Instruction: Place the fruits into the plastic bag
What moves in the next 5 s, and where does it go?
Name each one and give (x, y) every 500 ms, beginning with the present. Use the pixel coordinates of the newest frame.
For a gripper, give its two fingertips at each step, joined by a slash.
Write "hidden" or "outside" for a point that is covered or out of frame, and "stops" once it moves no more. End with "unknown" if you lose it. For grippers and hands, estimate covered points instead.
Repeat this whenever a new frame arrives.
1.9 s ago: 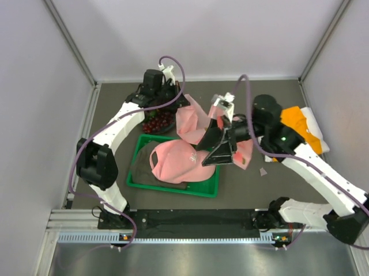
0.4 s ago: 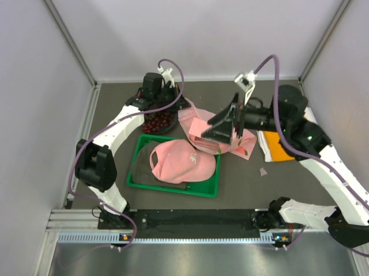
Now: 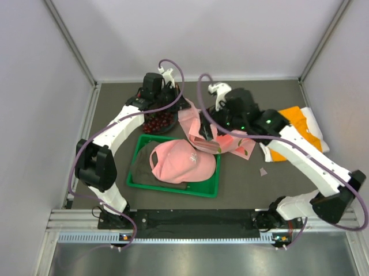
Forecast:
robot's left gripper: (190, 106)/(190, 106) (191, 106)/(191, 106) (189, 106)/(189, 106) (189, 106)/(189, 106) (186, 106)/(186, 106) (184, 107)/(184, 107) (173, 104)/(188, 104) (144, 93)/(161, 92) (137, 105)/(153, 103) (141, 109)/(155, 106) (143, 111)/(156, 108)
robot's right gripper: (200, 132)/(218, 122) (196, 129)/(210, 114) (195, 125)/(199, 120) (206, 123)/(206, 123) (234, 110)/(234, 110) (249, 104)/(249, 104) (242, 112)/(242, 112) (243, 110)/(243, 110) (240, 110)/(240, 110) stops

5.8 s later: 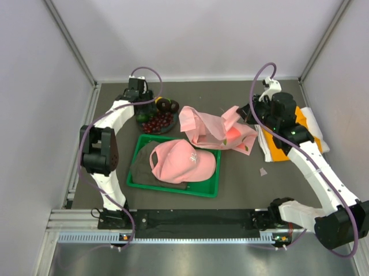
dark green avocado: (150, 108) (147, 106) (144, 103) (169, 112) (201, 139) (203, 132) (209, 132) (214, 131) stops
robot's left gripper: (145, 112)/(155, 110) (146, 111)/(156, 109) (141, 110)/(151, 107) (165, 124)/(173, 126) (194, 145)/(202, 147) (198, 134)/(207, 135) (207, 133)/(216, 135) (208, 131)/(221, 133) (207, 131)/(221, 133) (192, 125)/(207, 132) (153, 107)/(172, 108)

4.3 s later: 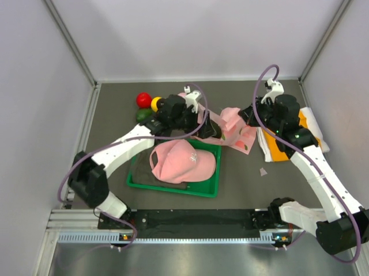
dark purple plum: (163, 105) (163, 105) (163, 105) (163, 105) (163, 105) (163, 105) (164, 105) (164, 105) (158, 96) (180, 109) (196, 121)
robot's left gripper: (201, 128)/(215, 133) (164, 112)/(182, 115) (150, 100)/(168, 101) (153, 101)/(170, 104) (153, 101)/(170, 103) (155, 104)/(171, 106) (157, 104)/(170, 106) (157, 105)/(170, 106) (151, 95)/(165, 95) (172, 102)/(186, 105) (189, 115)/(202, 119)

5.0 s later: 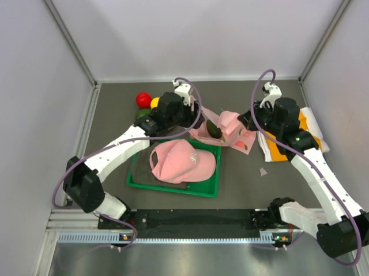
dark purple plum: (197, 121) (204, 128) (213, 131) (216, 131) (216, 131) (216, 131) hidden hidden hidden hidden hidden
robot's left gripper: (190, 116)/(204, 119) (198, 127)/(210, 130) (208, 126)/(220, 127) (210, 124)/(224, 126) (207, 124)/(223, 127) (204, 123)/(219, 129) (168, 109)/(184, 113) (139, 106)/(156, 103) (124, 99)/(142, 93) (129, 97)/(147, 94) (133, 98)/(150, 96)

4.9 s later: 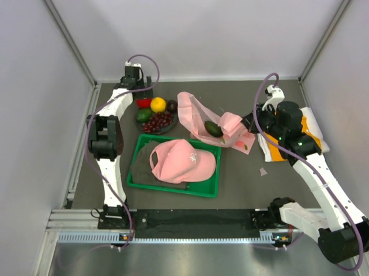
red apple: (144, 100) (144, 100) (144, 100) (142, 100) (140, 98) (154, 98) (181, 113) (203, 130) (207, 128) (212, 126) (214, 130)
robot's left gripper: (133, 98)/(149, 96) (134, 100)/(151, 98) (136, 101)/(152, 100) (135, 102)/(150, 100) (132, 100)/(147, 99) (137, 96)/(152, 92) (188, 113)/(201, 115) (200, 127)/(212, 128) (205, 121)/(218, 123) (208, 123)/(222, 124) (206, 123)/(222, 124)

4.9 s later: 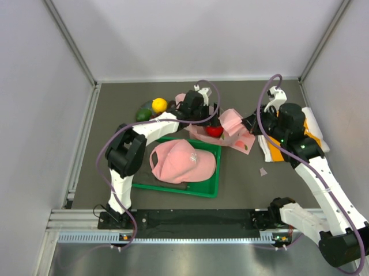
robot's left gripper: (207, 123)/(223, 124) (204, 124)/(220, 126) (198, 116)/(214, 121) (152, 105)/(171, 105) (129, 112)/(147, 107) (130, 116)/(146, 111) (134, 117)/(150, 111) (136, 118)/(150, 113) (136, 120)/(147, 116) (133, 119)/(145, 115) (135, 114)/(146, 110)

